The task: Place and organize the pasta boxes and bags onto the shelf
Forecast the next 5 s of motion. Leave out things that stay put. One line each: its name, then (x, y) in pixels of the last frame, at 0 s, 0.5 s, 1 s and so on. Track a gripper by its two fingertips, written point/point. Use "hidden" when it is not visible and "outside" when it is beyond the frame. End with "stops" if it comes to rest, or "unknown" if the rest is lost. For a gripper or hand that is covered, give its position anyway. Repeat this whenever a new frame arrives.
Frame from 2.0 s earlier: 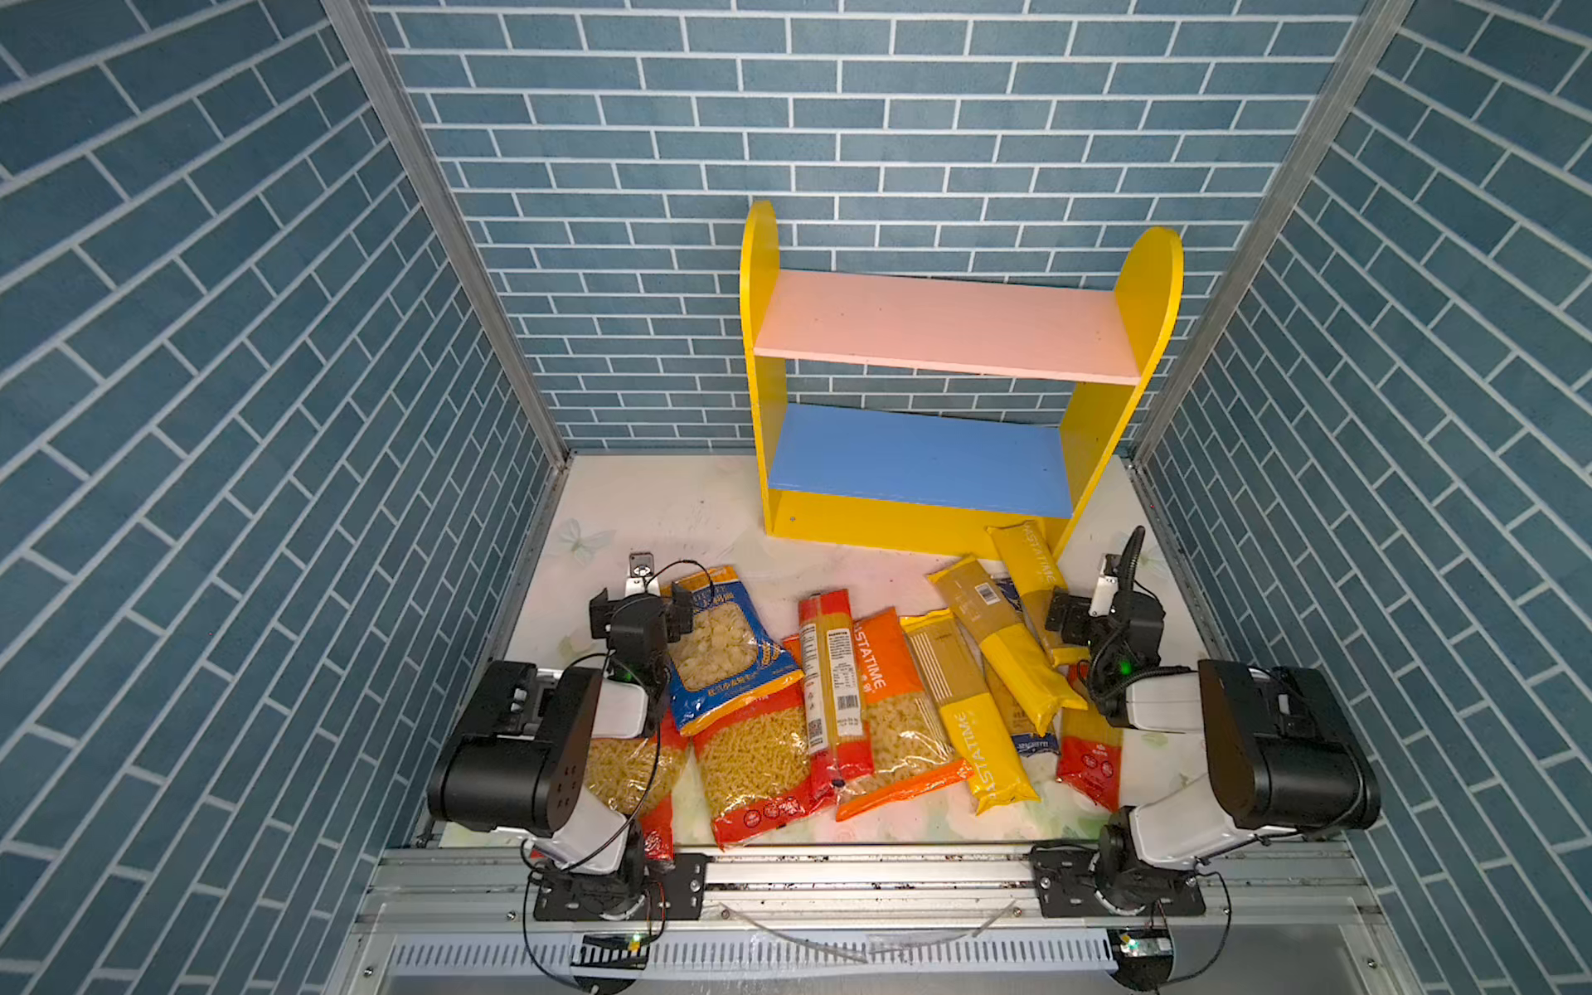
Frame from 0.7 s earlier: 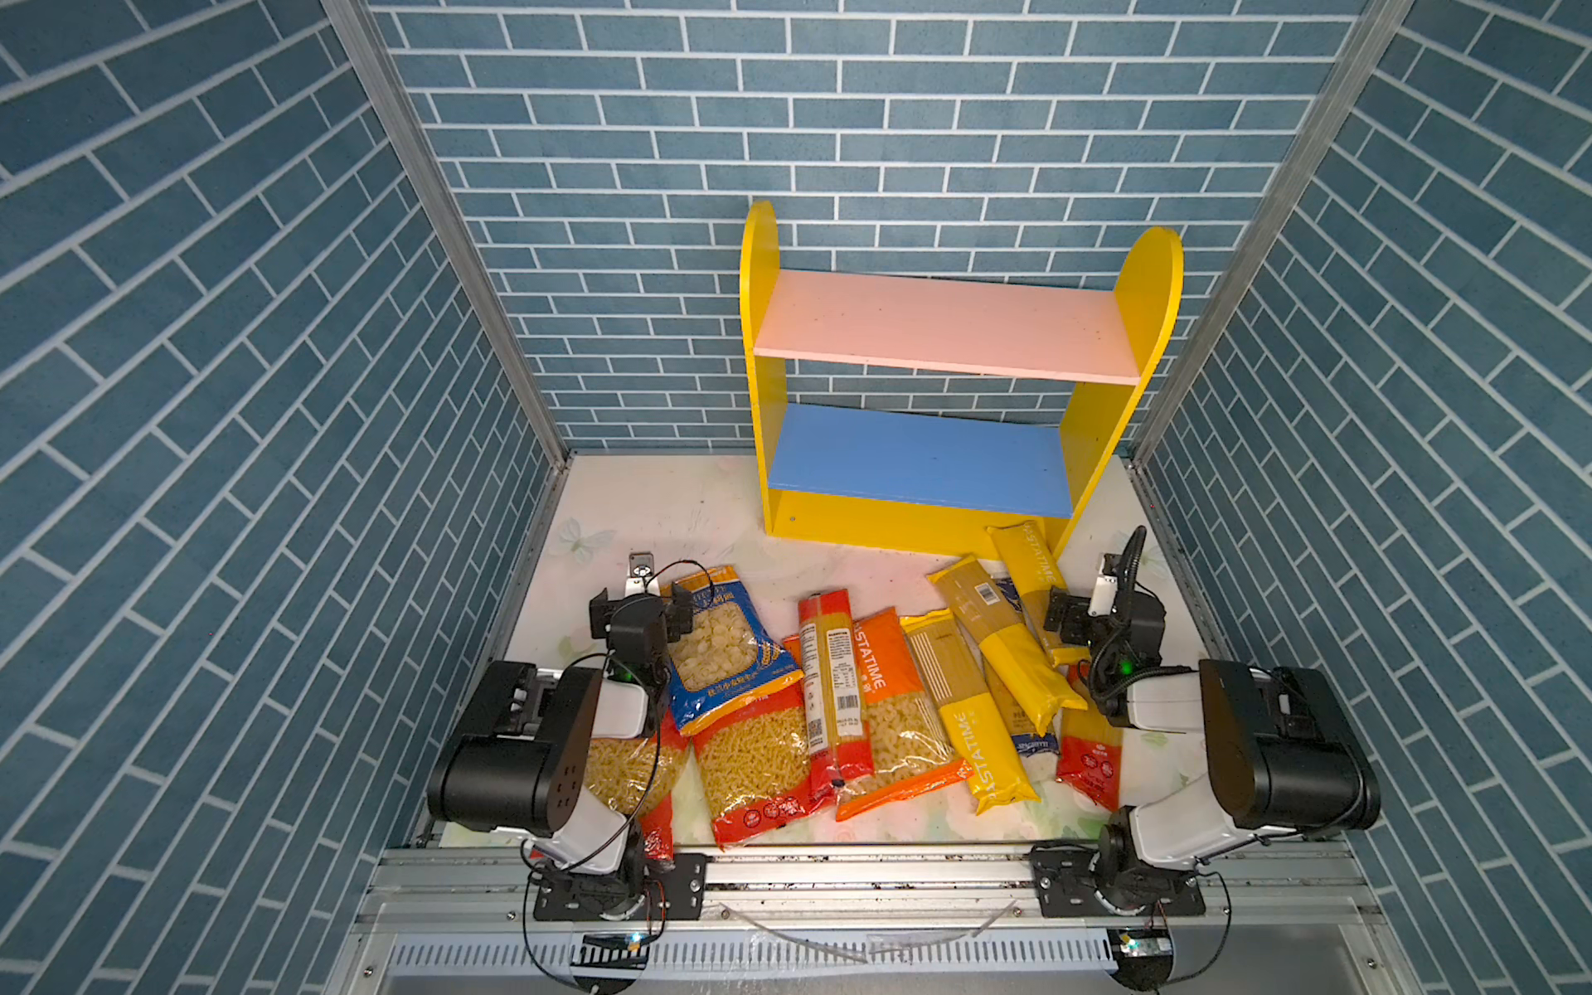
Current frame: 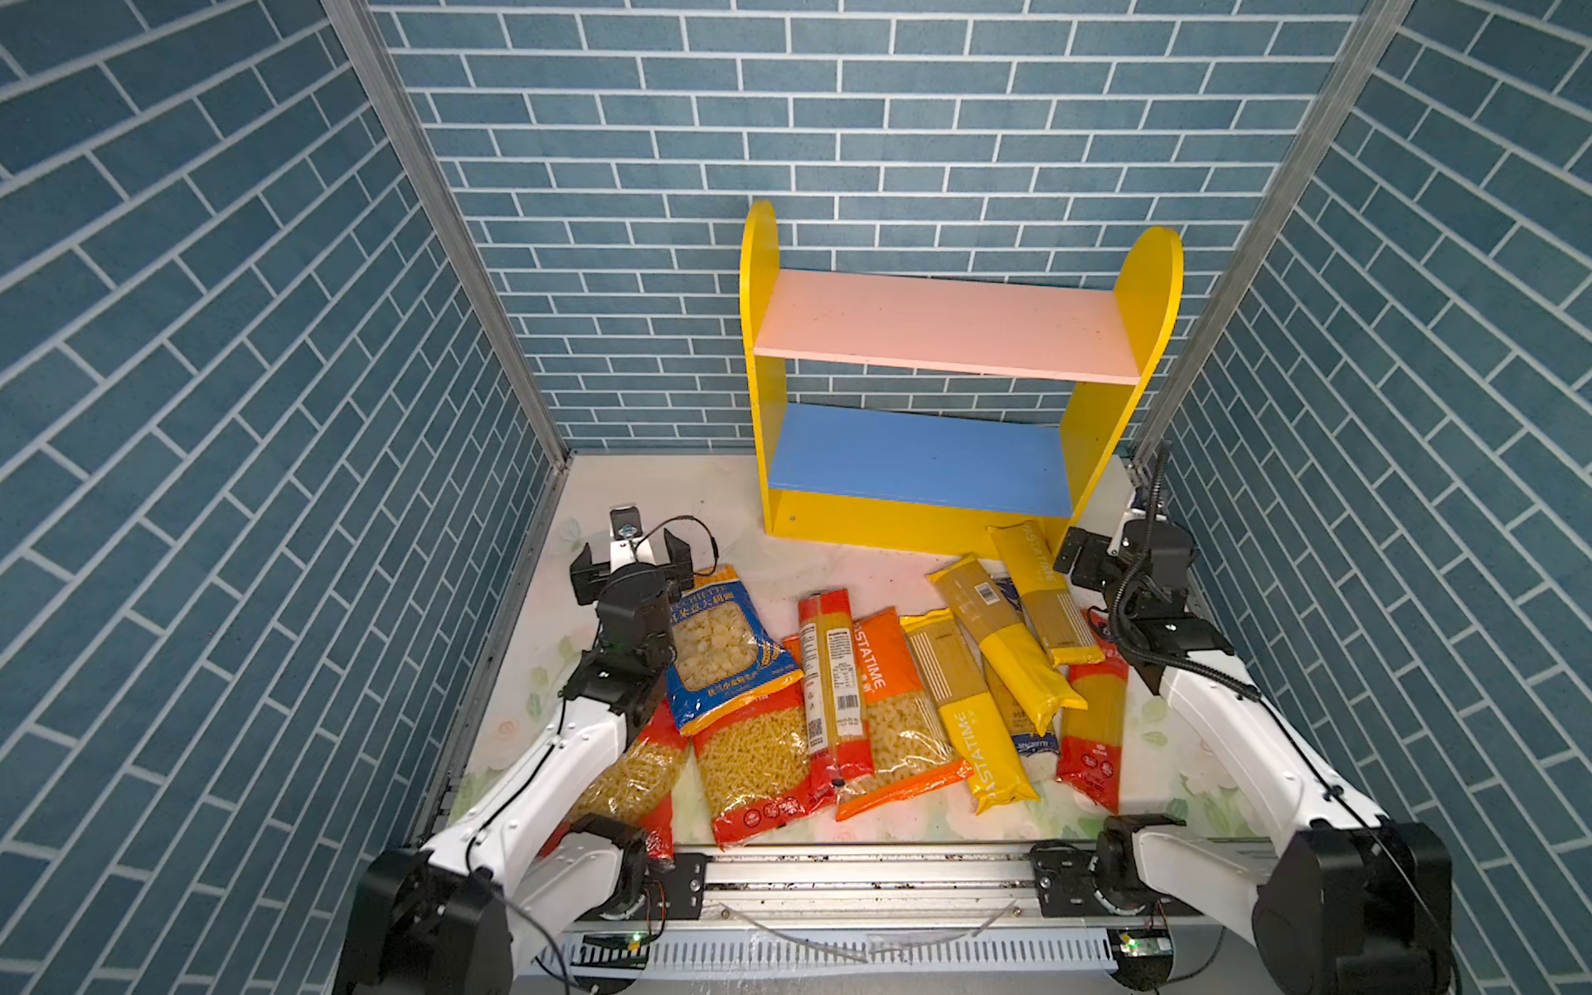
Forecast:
red spaghetti bag: (833, 687) (833, 687) (833, 687) (833, 687) (831, 687) (836, 688) (863, 685) (870, 681) (842, 695) (813, 704) (811, 704)
robot's left gripper: (592, 546)/(663, 534) (608, 559)/(660, 538) (748, 614)/(793, 613) (770, 650)/(803, 650) (778, 667)/(803, 666) (763, 653)/(789, 652) (762, 636)/(788, 635) (751, 629)/(777, 625) (713, 647)/(739, 640) (716, 665)/(749, 657) (764, 705)/(793, 695)
robot's right gripper: (1073, 533)/(1138, 550) (1002, 604)/(1036, 624) (912, 653)/(940, 660) (855, 658)/(882, 667) (819, 663)/(847, 673) (818, 667)/(831, 672) (843, 667)/(850, 669) (882, 636)/(891, 635) (819, 672)/(834, 666) (816, 660)/(838, 663) (817, 714)/(841, 723)

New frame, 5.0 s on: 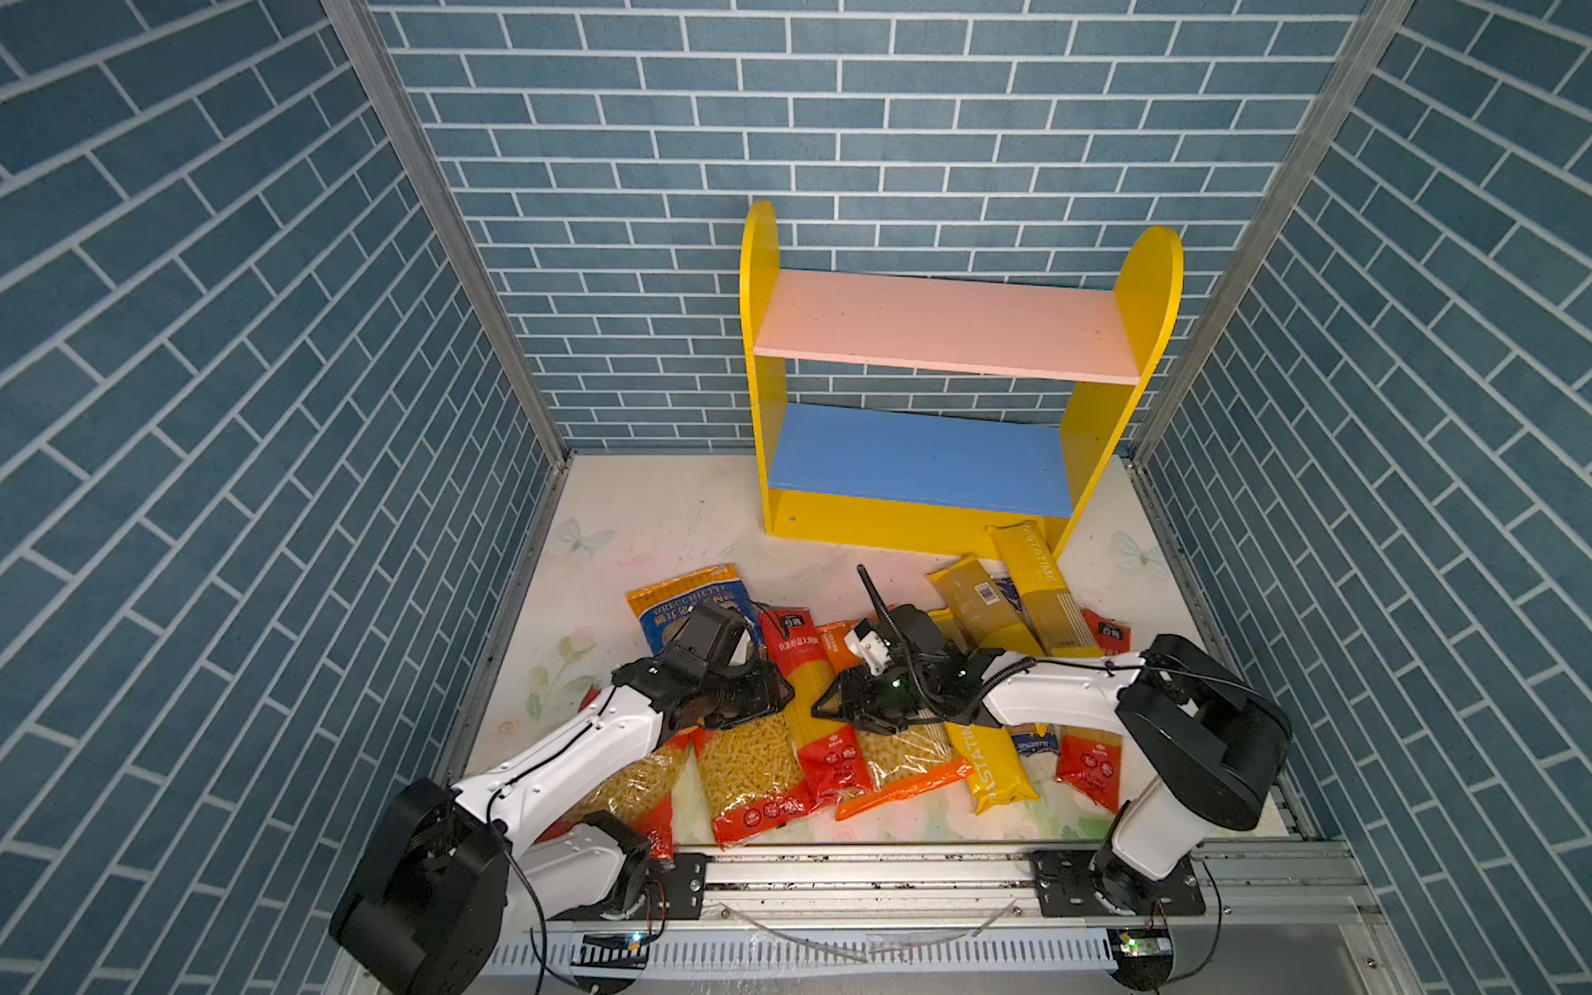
red spaghetti bag: (811, 704) (805, 704) (821, 704) (802, 662) (805, 648) (814, 628) (829, 571) (831, 503) (819, 408) (821, 332) (806, 310)
robot's left gripper: (765, 704)/(794, 694) (750, 686)/(777, 673) (750, 658)/(784, 629) (775, 631)/(805, 606) (800, 593)/(817, 576) (821, 571)/(827, 565) (838, 511)/(841, 505) (838, 446)/(840, 437) (779, 408)/(783, 383) (760, 492)/(772, 471) (747, 508)/(766, 490)
robot's right gripper: (813, 715)/(836, 724) (800, 716)/(809, 721) (816, 720)/(825, 722) (798, 682)/(806, 683) (799, 672)/(806, 673) (800, 648)/(813, 651) (824, 627)/(836, 629) (835, 576)/(838, 576) (812, 462)/(815, 466) (801, 364)/(805, 372) (791, 328)/(797, 345)

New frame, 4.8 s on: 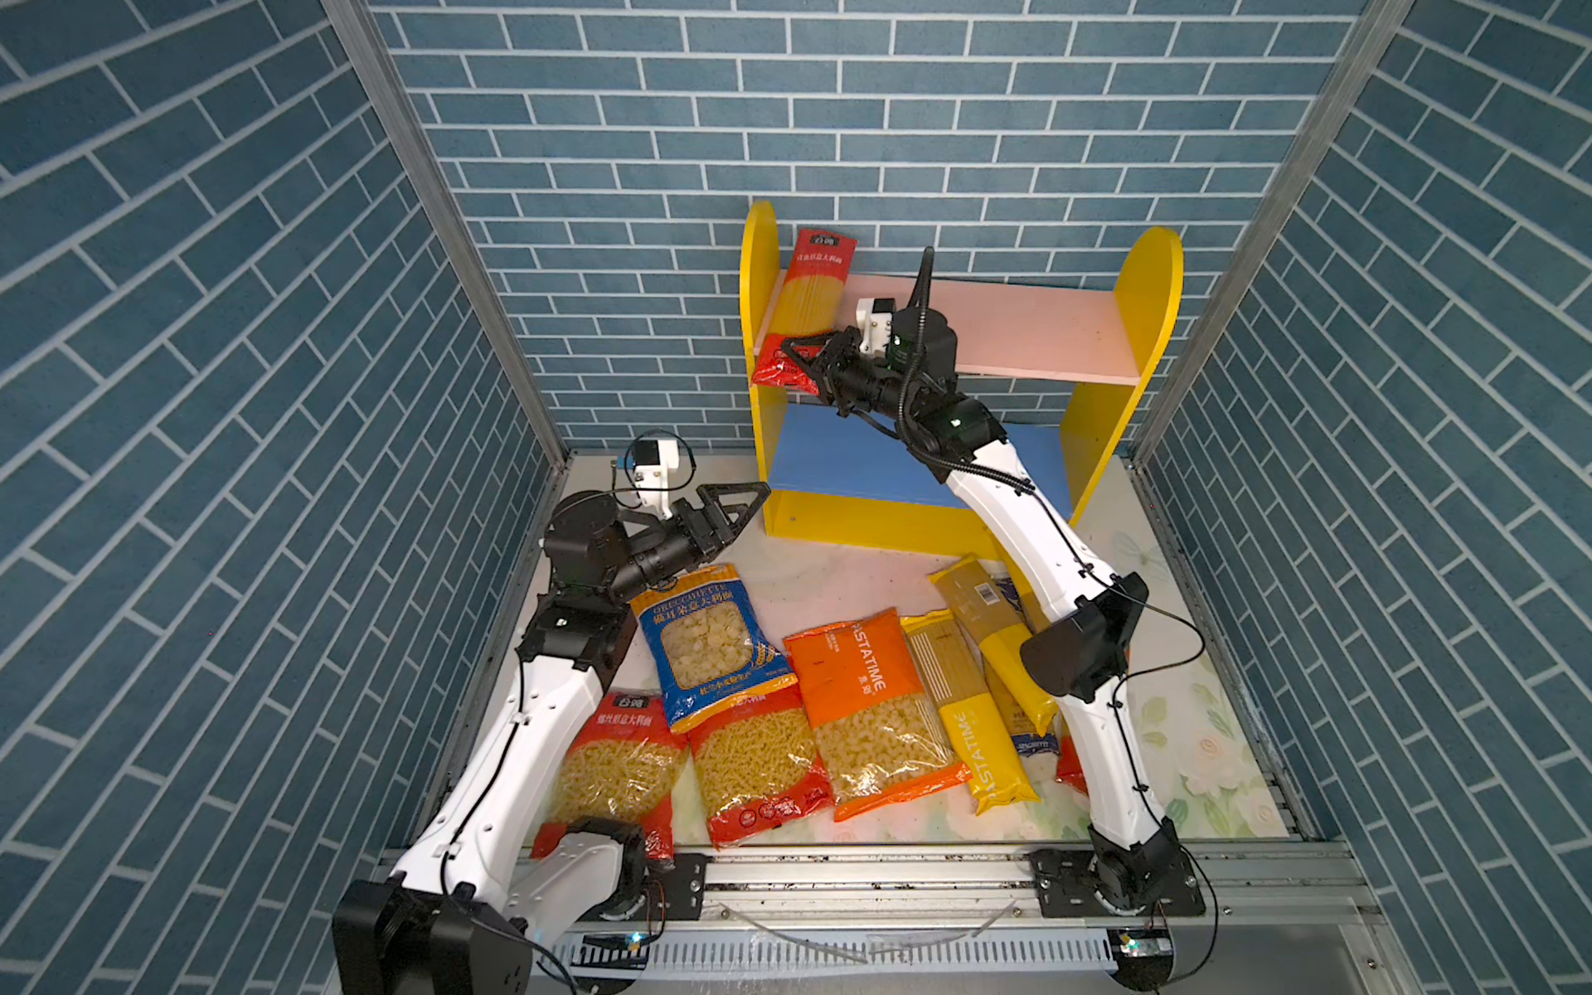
robot's left gripper: (748, 506)/(766, 488) (749, 505)/(767, 486) (753, 514)/(771, 494) (753, 528)/(771, 508) (754, 533)/(773, 512) (754, 535)/(773, 515) (756, 542)/(778, 521) (802, 587)/(841, 588) (881, 677)/(923, 696) (888, 700)/(931, 715) (883, 699)/(926, 711)
robot's right gripper: (784, 340)/(788, 350) (789, 325)/(799, 349) (802, 349)/(808, 362) (796, 350)/(798, 354) (795, 344)/(801, 356) (790, 355)/(792, 358) (785, 351)/(795, 370) (854, 463)/(868, 479) (959, 694)/(989, 708) (967, 714)/(998, 729) (955, 725)/(968, 733)

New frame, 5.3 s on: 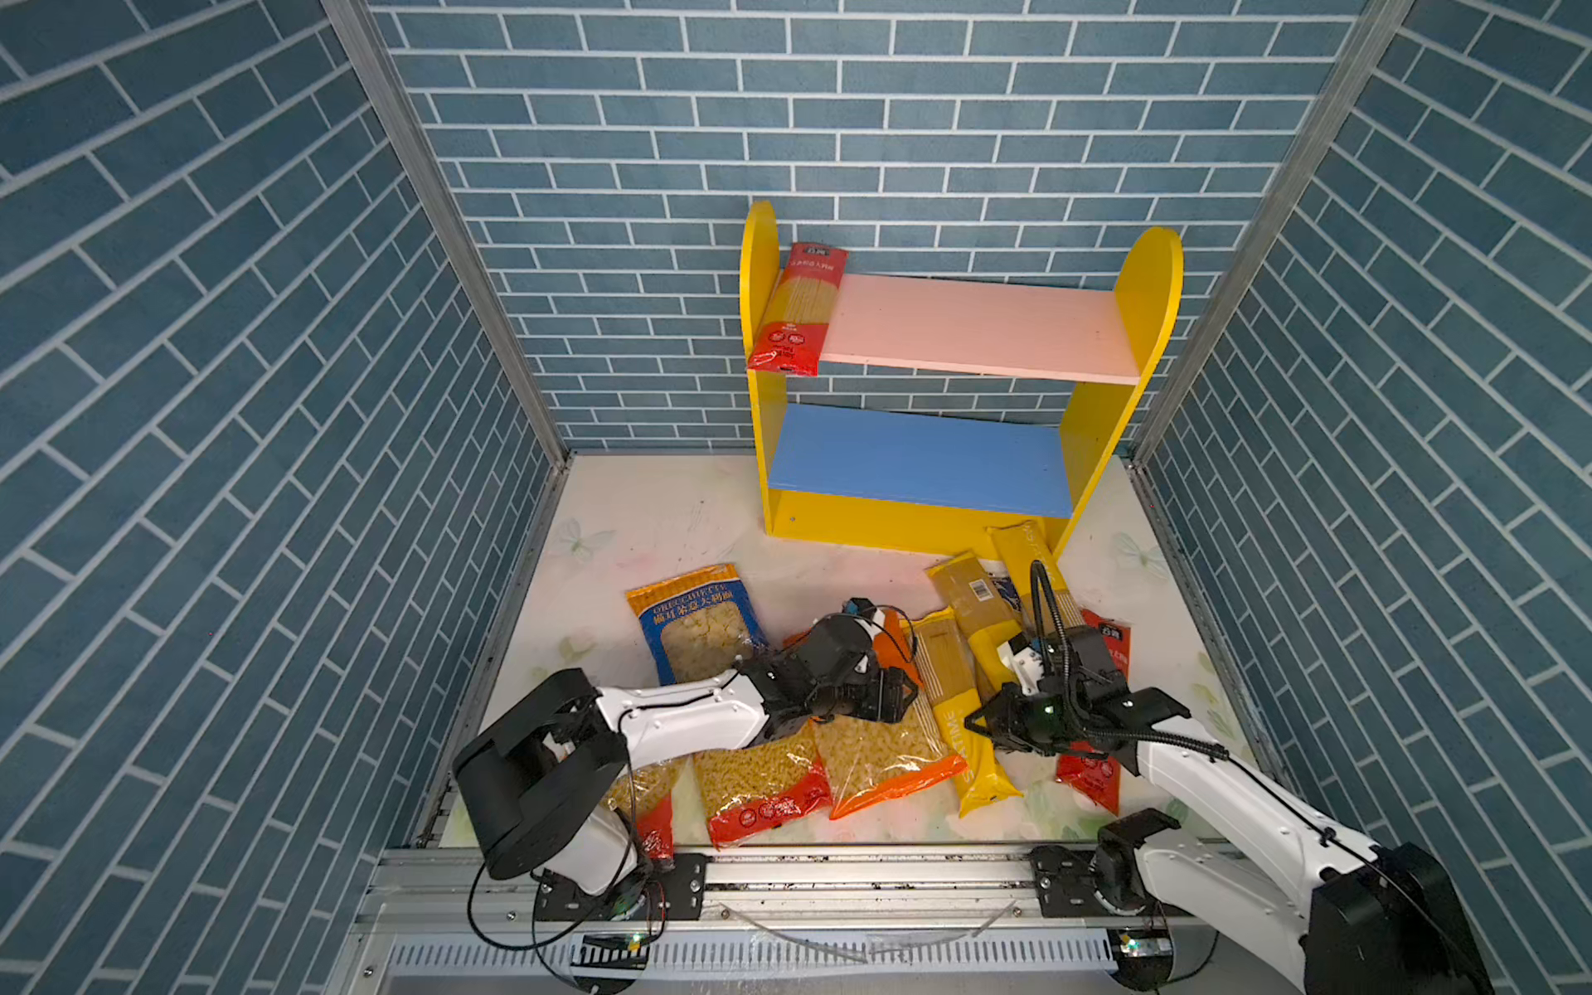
yellow spaghetti bag: (958, 709) (955, 659) (878, 624) (892, 616) (909, 620) (939, 676) (958, 692) stops
red spaghetti bag: (1092, 709) (1092, 709) (1092, 709) (1092, 709) (1092, 709) (1092, 709) (1092, 709) (1089, 707) (1072, 691) (1046, 665) (1020, 639)
robot's left gripper: (873, 683)/(916, 691) (844, 626)/(883, 618) (845, 612)/(878, 599) (842, 578)/(863, 569) (828, 602)/(860, 588) (865, 652)/(902, 645) (916, 654)/(956, 656) (930, 655)/(969, 658) (979, 671)/(1020, 677) (972, 671)/(1012, 677) (909, 591)/(946, 587)
robot's right gripper: (965, 724)/(968, 726) (960, 675)/(962, 677) (888, 640)/(890, 641) (870, 619)/(872, 620) (924, 652)/(927, 654) (954, 674)/(976, 684) (1090, 670)/(1126, 703) (1098, 683)/(1124, 731) (1090, 691)/(1098, 706) (1104, 688)/(1107, 692) (1026, 626)/(1028, 628)

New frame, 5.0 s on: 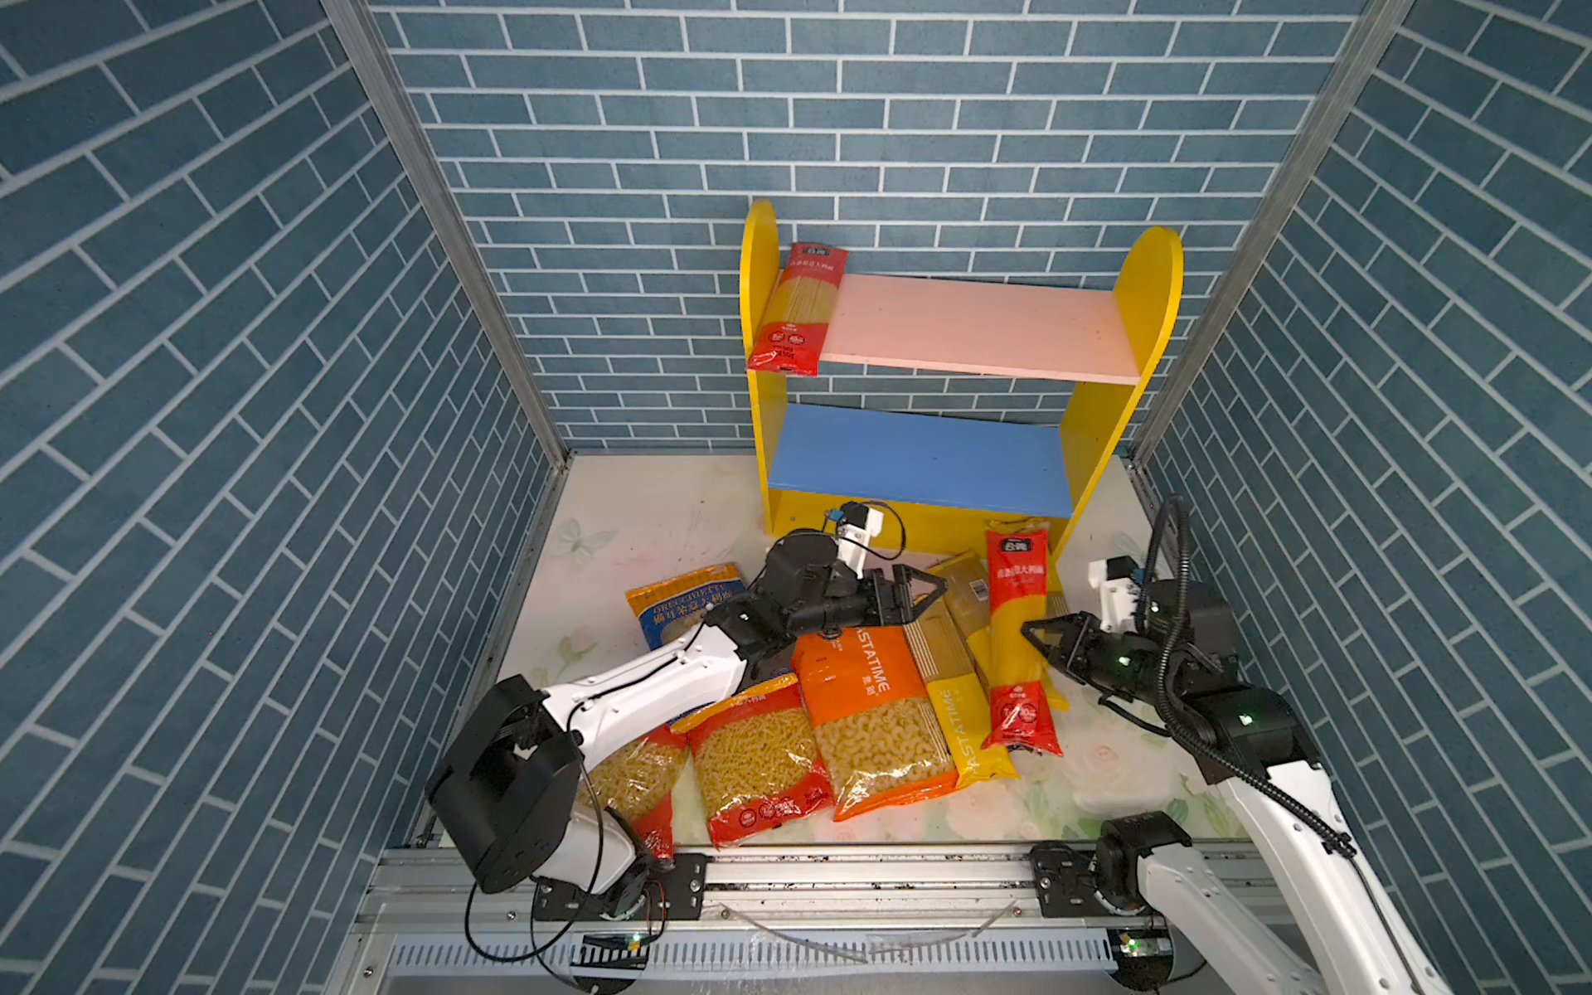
red spaghetti bag: (1020, 639) (941, 610) (875, 588) (858, 592) (850, 566) (833, 522) (843, 527) (841, 507) (859, 415) (877, 322) (868, 304)
robot's left gripper: (909, 591)/(946, 587) (863, 589)/(897, 581) (851, 580)/(879, 569) (857, 551)/(864, 547) (818, 513)/(822, 507) (823, 482)/(825, 476) (832, 480)/(833, 471) (828, 470)/(830, 451) (823, 466)/(823, 450) (798, 576)/(810, 562) (789, 608)/(804, 592)
robot's right gripper: (1026, 626)/(1029, 628) (900, 602)/(902, 602) (878, 589)/(879, 590) (869, 587)/(874, 589) (881, 606)/(898, 613) (861, 608)/(878, 615) (865, 588)/(866, 590) (865, 567)/(867, 568) (887, 442)/(888, 446) (881, 329)/(883, 338) (854, 326)/(856, 338)

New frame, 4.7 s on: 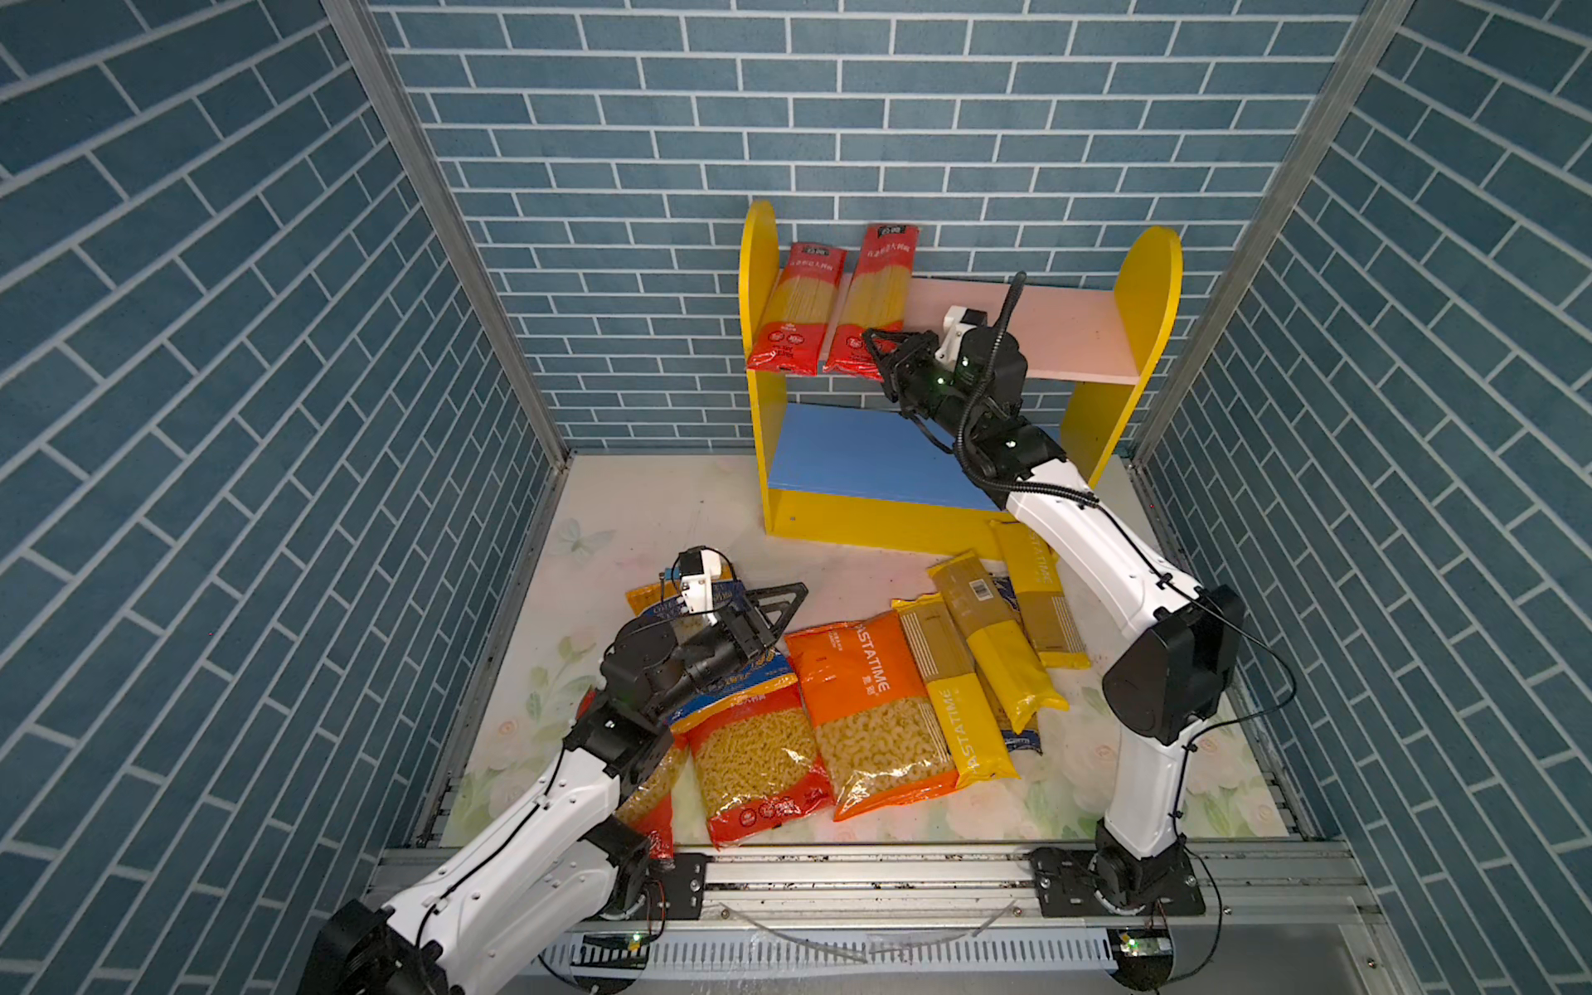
yellow spaghetti bag with barcode: (998, 639) (998, 639) (998, 639) (998, 639) (998, 639) (993, 638) (971, 633) (953, 628) stops
robot's left gripper: (791, 605)/(805, 589) (791, 610)/(807, 593) (792, 612)/(809, 596) (835, 617)/(862, 611) (913, 665)/(952, 674) (946, 692)/(988, 702) (927, 675)/(970, 686) (912, 673)/(955, 683) (962, 679)/(1003, 688) (940, 680)/(980, 685) (916, 625)/(950, 620)
robot's right gripper: (865, 332)/(867, 341) (849, 317)/(855, 341) (854, 319)/(862, 352) (906, 400)/(917, 427) (983, 612)/(1015, 632) (1002, 645)/(1044, 662) (941, 650)/(970, 660) (945, 617)/(976, 630) (1013, 685)/(1040, 708) (994, 666)/(1000, 671) (1018, 660)/(1022, 663)

